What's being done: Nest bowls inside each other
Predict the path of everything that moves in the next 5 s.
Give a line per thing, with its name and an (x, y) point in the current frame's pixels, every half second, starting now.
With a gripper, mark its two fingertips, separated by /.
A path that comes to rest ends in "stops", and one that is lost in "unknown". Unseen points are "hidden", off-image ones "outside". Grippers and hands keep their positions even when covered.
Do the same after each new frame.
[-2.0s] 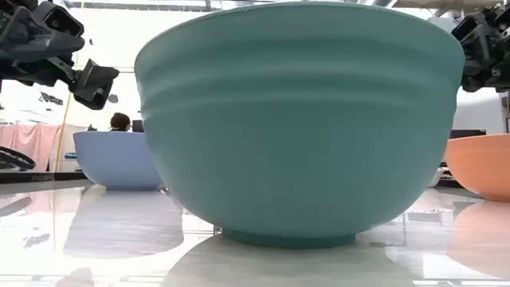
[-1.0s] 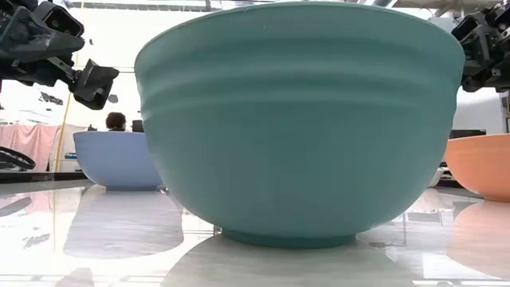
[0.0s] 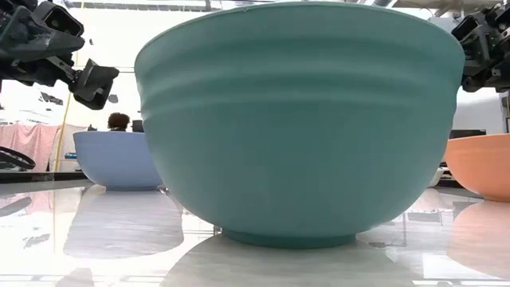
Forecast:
robot's left gripper: (112, 65)/(80, 36) (121, 83)/(107, 49) (135, 93)/(136, 65) (128, 20)/outside outside outside outside outside outside outside outside
robot's right gripper: (396, 64)/(384, 79) (396, 64)/(384, 79) (395, 64)/(384, 79) (391, 24)/(381, 50) outside outside outside/(382, 1) (378, 56)/(386, 62) (377, 118)/(381, 112) (383, 157)/(389, 149) (401, 171)/(401, 170)

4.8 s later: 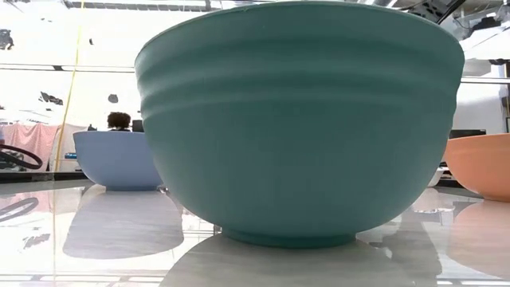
robot's left gripper: outside outside (147, 1)/outside outside outside (166, 3)/outside (226, 6)/outside (239, 36)/(252, 8) (254, 40)/(264, 13) (258, 27)/(260, 23) (256, 23)/(256, 23)
robot's right gripper: (396, 169)/(400, 161) (381, 151)/(381, 151) (372, 112)/(374, 110) (377, 168)/(382, 158) (390, 178)/(390, 176) (345, 91)/(345, 91) (313, 42)/(313, 42) (305, 47)/(305, 47) (302, 47)/(302, 47) (301, 46)/(301, 46) (309, 25)/(303, 28)

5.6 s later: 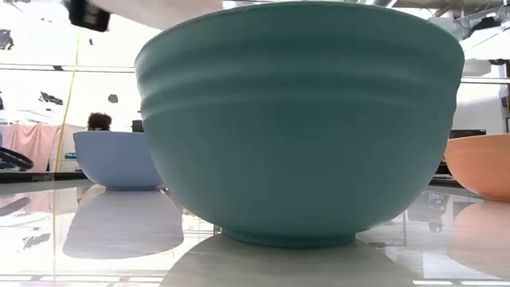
robot's right gripper: outside outside outside outside outside outside outside outside outside/(442, 5) outside outside

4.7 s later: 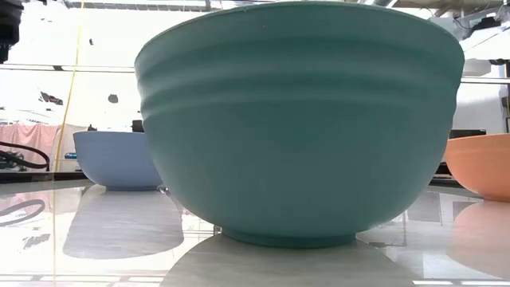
white bowl with blue pattern: hidden hidden hidden hidden hidden (233, 3) (221, 13) (210, 24) (201, 34) (195, 42) (193, 45)
robot's left gripper: outside outside outside (44, 6)/outside (97, 24)/outside (140, 13)/outside (157, 14)/outside (156, 14)/outside (167, 20)/outside (167, 22)/(168, 17) (167, 25)/(167, 24)
robot's right gripper: outside outside outside outside outside (251, 15)/(251, 15) (229, 36)/(229, 36) (244, 32)/(244, 32) (227, 42)/(227, 42) (228, 43)/(228, 43) (223, 29)/(232, 45)

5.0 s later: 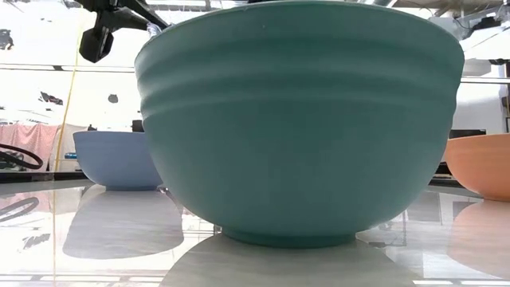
white bowl with blue pattern: (193, 45) (134, 2) hidden hidden hidden hidden hidden hidden hidden hidden hidden
robot's left gripper: (167, 25)/(167, 24) outside outside outside outside outside outside outside (7, 69)/outside (111, 77)/(114, 74) (117, 107)/(116, 108)
robot's right gripper: (223, 29)/(232, 45) (267, 8)/(276, 29) (275, 10)/(284, 29) (274, 15)/(283, 33) (274, 15)/(283, 33) (274, 12)/(283, 31) (274, 10)/(283, 29) stops

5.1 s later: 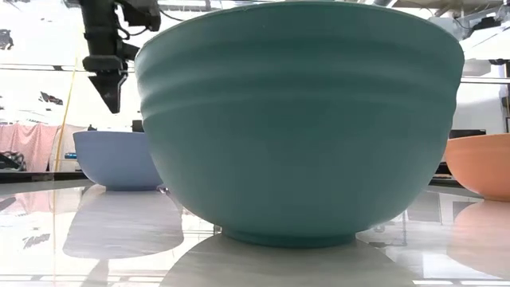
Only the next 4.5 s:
small white bowl: hidden hidden hidden hidden (150, 96) hidden hidden hidden hidden (214, 32)
robot's left gripper: (121, 112)/(119, 112) (125, 135)/(123, 136) (110, 157)/(109, 158) (121, 137)/(121, 137) (170, 76)/(170, 76) (191, 69)/(191, 69) (209, 63)/(209, 63) (218, 52)/(218, 52) (225, 25)/(223, 35) outside
robot's right gripper: (274, 7)/(282, 26) (275, 8)/(282, 27) (276, 13)/(284, 30) (278, 27)/(290, 39) (261, 14)/(273, 26) (233, 7)/(246, 13) (235, 18)/(249, 23) (246, 35)/(253, 37) (254, 50)/(255, 50) (250, 59)/(250, 59)

